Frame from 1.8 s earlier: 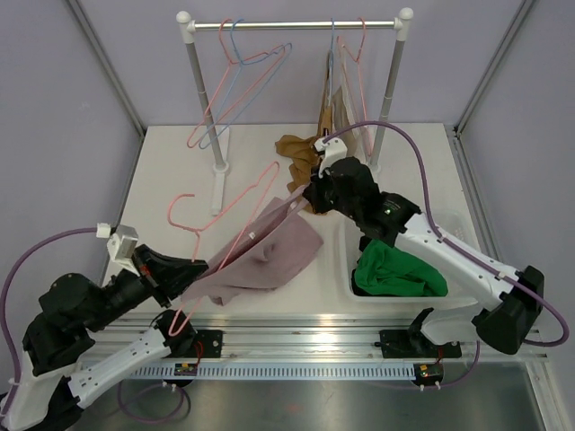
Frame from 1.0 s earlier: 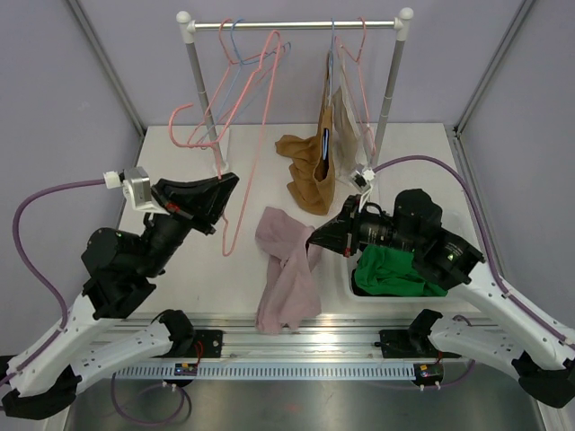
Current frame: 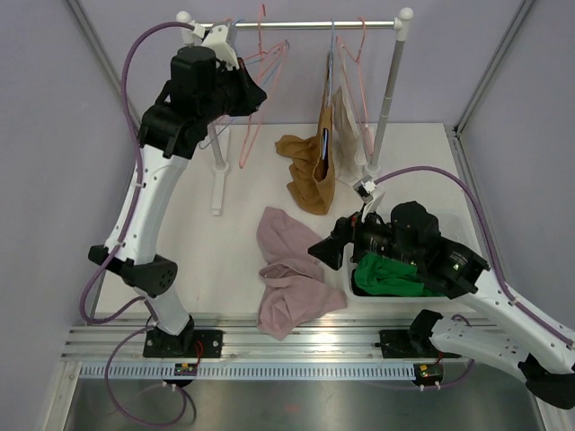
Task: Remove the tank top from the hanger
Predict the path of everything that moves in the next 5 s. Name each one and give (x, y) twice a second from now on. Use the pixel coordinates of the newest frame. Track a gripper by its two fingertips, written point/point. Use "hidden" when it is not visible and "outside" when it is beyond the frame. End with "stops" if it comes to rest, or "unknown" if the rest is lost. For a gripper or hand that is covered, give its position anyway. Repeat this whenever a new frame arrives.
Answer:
mauve tank top: (292, 277) (292, 277) (292, 277) (292, 277) (292, 277) (292, 279) (310, 247) (385, 227) (381, 254) (376, 256) (376, 255)
robot's left gripper: (263, 94)/(263, 94) (261, 86)/(261, 86) (257, 103)/(265, 100) (224, 98)/(252, 94) (166, 195)/(198, 202) (159, 234)/(194, 231) (150, 235)/(186, 229) (150, 234)/(185, 229) (152, 234)/(187, 229) (150, 235)/(184, 231) (159, 230)/(193, 227)
robot's right gripper: (310, 248)/(331, 233) (311, 259)/(332, 243) (305, 261)/(326, 246) (293, 259)/(317, 248) (280, 269)/(306, 256) (290, 270)/(290, 270) (303, 224)/(303, 224) (398, 195)/(398, 195) (388, 251)/(388, 251) (365, 248)/(371, 252) (378, 216)/(409, 230)

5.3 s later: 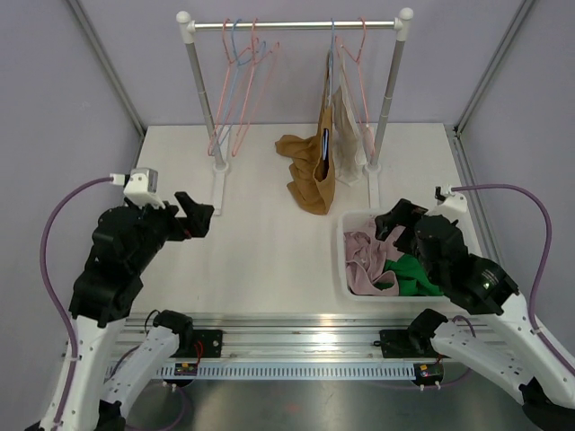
brown tank top: (312, 157) (312, 157) (312, 157) (312, 155) (314, 151) (314, 151) (309, 139) (283, 152) (260, 206) (254, 250) (254, 251)
blue hanger: (329, 90) (329, 90) (329, 90) (327, 89) (324, 88) (324, 88) (314, 83) (275, 99) (246, 163) (241, 224) (239, 234)
robot's left gripper: (179, 207)/(212, 206) (254, 120)/(292, 127) (307, 93)/(343, 102) (313, 85)/(332, 88) (318, 83)/(333, 85) (327, 89)/(327, 90) (321, 78)/(321, 78) (279, 87)/(279, 87) (239, 187)/(239, 187) (243, 236)/(243, 236) (242, 244)/(243, 244)
robot's right gripper: (378, 218)/(409, 229) (386, 226)/(415, 235) (376, 251)/(400, 256) (371, 262)/(392, 264) (368, 265)/(389, 266) (367, 266)/(388, 267) (367, 266)/(388, 267) (365, 265)/(387, 262) (323, 229)/(342, 223) (269, 216)/(295, 213) (273, 208)/(288, 206)

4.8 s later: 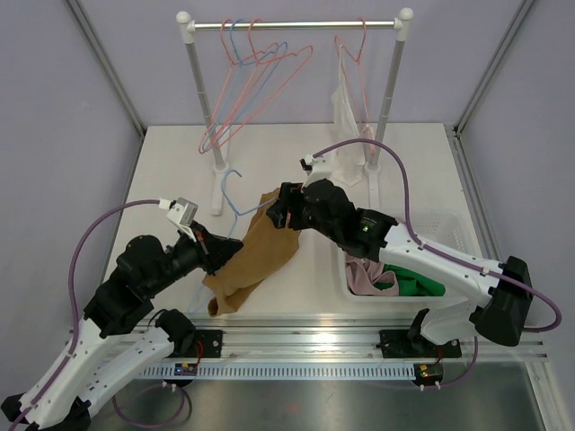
brown tank top: (254, 251) (254, 251) (258, 250) (265, 252) (261, 266) (270, 269) stops
blue hanger: (239, 233) (238, 235) (238, 238) (239, 226) (240, 177) (228, 164) (250, 177) (272, 125) (280, 86) (282, 83) (287, 88)
robot's left gripper: (242, 242)/(242, 242) (241, 245)/(241, 245) (239, 250)/(239, 251) (237, 249)/(237, 249) (246, 198)/(246, 198) (230, 188)/(230, 188) (252, 197)/(252, 197) (288, 111)/(288, 111) (286, 82)/(286, 82) (289, 90)/(290, 90) (269, 84)/(304, 85)
robot's right gripper: (269, 211)/(290, 208) (284, 204)/(284, 204) (305, 193)/(305, 193) (307, 211)/(307, 211) (295, 252)/(295, 252) (298, 262)/(302, 260) (295, 259)/(322, 246) (311, 262)/(336, 250) (315, 269)/(339, 255) (315, 275)/(337, 261) (310, 270)/(335, 257)

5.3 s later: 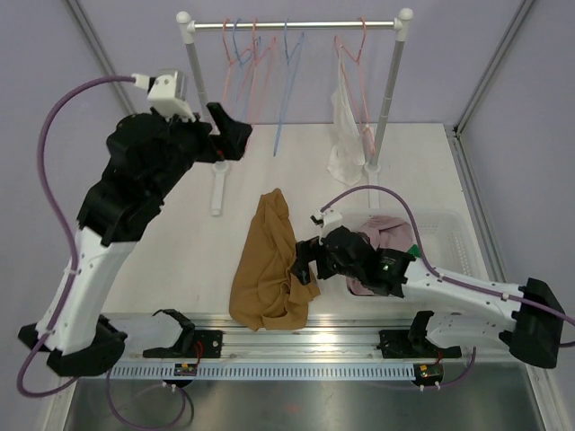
mauve tank top: (376, 255) (376, 255) (376, 255) (376, 255) (376, 255) (376, 256) (371, 259) (363, 260) stops
brown tank top: (271, 269) (271, 269) (275, 270) (302, 262) (366, 247) (396, 249) (389, 255) (384, 251) stops
white plastic basket: (409, 256) (409, 256) (409, 256) (409, 256) (409, 256) (408, 256) (404, 256) (397, 257) stops
robot's left gripper: (212, 125)/(249, 125) (177, 205)/(213, 205) (165, 215)/(202, 212) (157, 215)/(194, 211) (155, 215)/(191, 211) stops
robot's right gripper: (293, 269)/(320, 256) (265, 276)/(290, 261) (275, 272)/(275, 272) (294, 242)/(294, 242) (395, 213)/(395, 213) (431, 205)/(431, 205) (407, 238)/(407, 238) (379, 234)/(401, 244) (392, 192)/(425, 204) (355, 122)/(391, 121) (355, 105)/(364, 103)

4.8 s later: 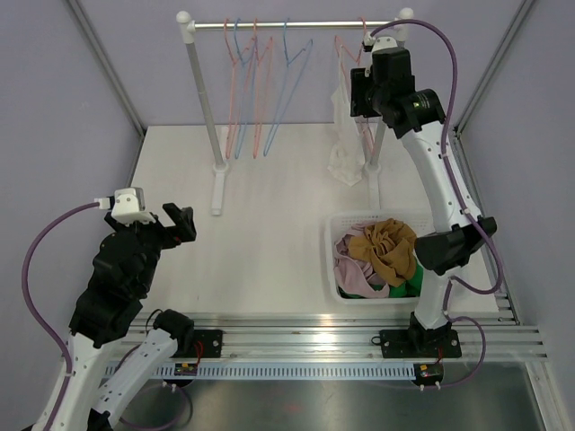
white tank top: (347, 133) (345, 131) (338, 136) (322, 162) (300, 215) (287, 237) (282, 241) (281, 244) (277, 251) (268, 258) (276, 263)
pink hanger: (357, 85) (353, 83) (346, 94) (328, 133) (300, 204) (279, 234) (274, 237) (276, 243) (282, 260) (285, 222) (341, 150)
robot's left gripper: (153, 213)/(190, 207) (155, 213)/(191, 207) (155, 213)/(192, 207) (160, 211)/(196, 207) (190, 200)/(221, 208) (204, 213)/(232, 215) (207, 214)/(222, 214) (217, 214)/(218, 214) (186, 217)/(186, 217) (190, 219)/(190, 219) (245, 233)/(245, 233)
robot's right gripper: (353, 105)/(371, 103) (357, 105)/(357, 105) (360, 98)/(360, 98) (330, 161)/(330, 161) (320, 231)/(320, 231) (299, 257)/(299, 257) (295, 259)/(295, 259) (297, 256)/(297, 256) (312, 279)/(312, 279) (307, 256)/(307, 256) (332, 197)/(332, 197)

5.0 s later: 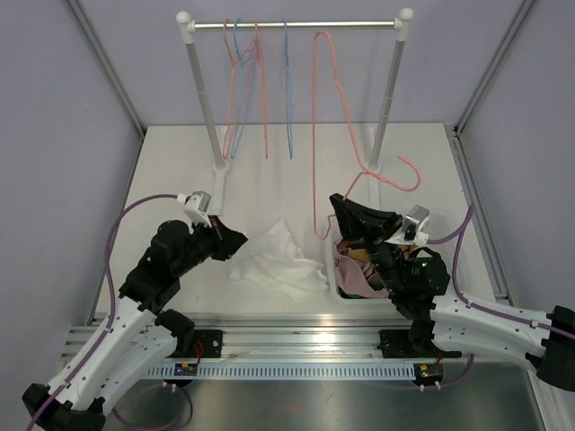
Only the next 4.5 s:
pink hanger: (346, 144) (375, 145) (371, 125) (364, 98) (371, 80) (370, 84) stops
robot's left gripper: (246, 235)/(246, 235) (241, 242)/(244, 242) (215, 232)/(244, 237) (217, 240)/(245, 249) (217, 240)/(245, 249) (217, 239)/(245, 248) (207, 235)/(237, 239) (233, 247)/(263, 251) (264, 264)/(291, 274) (277, 262)/(277, 262)
robot's right gripper: (335, 194)/(335, 194) (375, 168)/(375, 168) (365, 160)/(365, 160) (364, 114)/(364, 114) (371, 103)/(371, 103) (360, 109)/(378, 109) (369, 133)/(405, 133) (377, 188)/(407, 182) (376, 211)/(402, 202) (379, 218)/(406, 208)

